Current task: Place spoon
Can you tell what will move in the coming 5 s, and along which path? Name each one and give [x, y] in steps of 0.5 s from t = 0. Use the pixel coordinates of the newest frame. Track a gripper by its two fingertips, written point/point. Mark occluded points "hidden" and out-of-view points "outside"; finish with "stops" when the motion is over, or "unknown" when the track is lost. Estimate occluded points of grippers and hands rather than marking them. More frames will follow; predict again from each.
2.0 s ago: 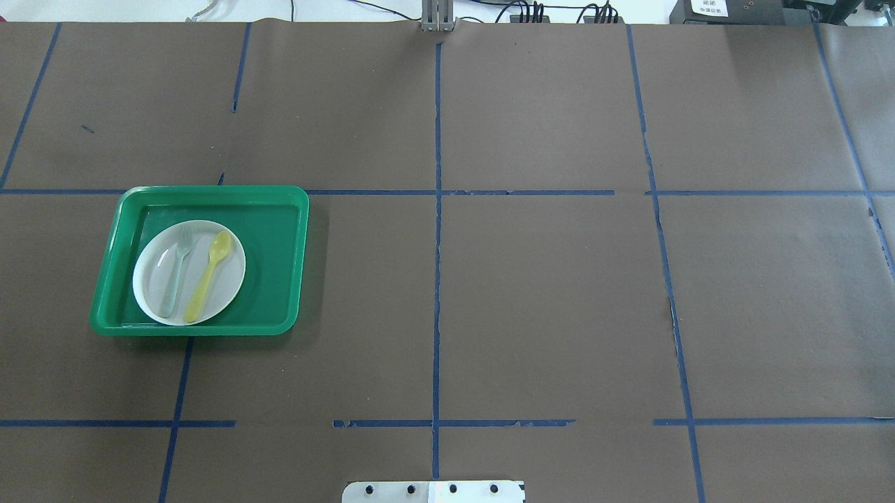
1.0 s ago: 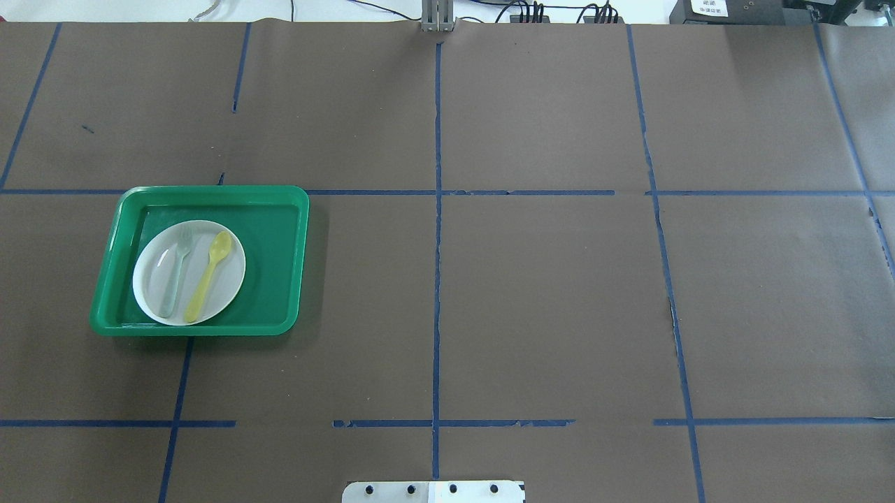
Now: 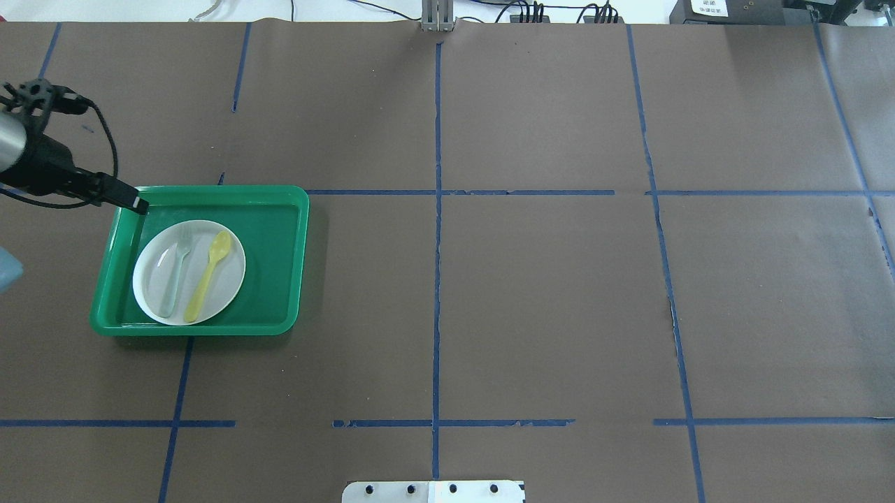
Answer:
yellow plastic spoon: [208, 274] [208, 274] [208, 274] [208, 274] [208, 274] [208, 274] [212, 272] [225, 263] [253, 256] [261, 260] [270, 264]
robot's left gripper: [107, 202]/[148, 210] [176, 232]/[213, 244] [195, 258]/[228, 270] [195, 263]/[225, 274] [196, 266]/[222, 274] [199, 270]/[221, 278] [206, 274]/[215, 277] [218, 267]/[225, 268] [255, 257]/[263, 257] [266, 264]/[274, 264] [266, 265]/[275, 264]

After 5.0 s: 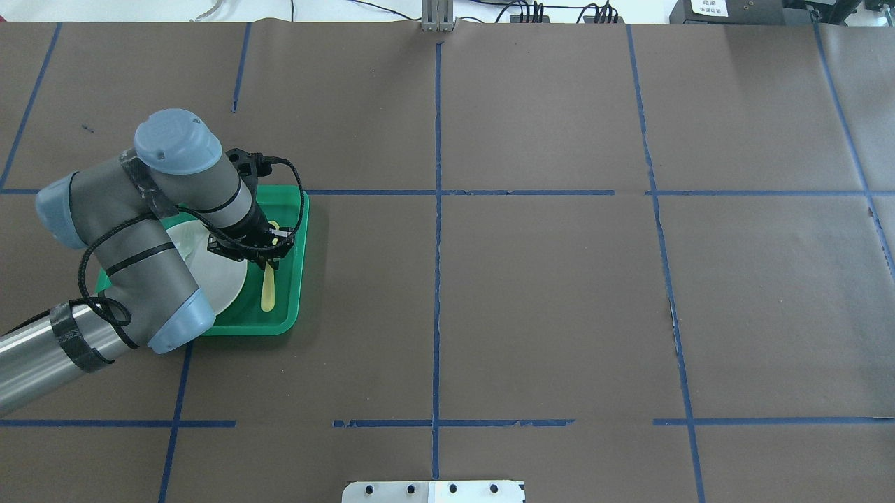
robot's left gripper: [267, 265]/[275, 264] [260, 256]/[279, 255] [210, 184]/[238, 181] [32, 129]/[65, 130] outside outside outside outside outside stops

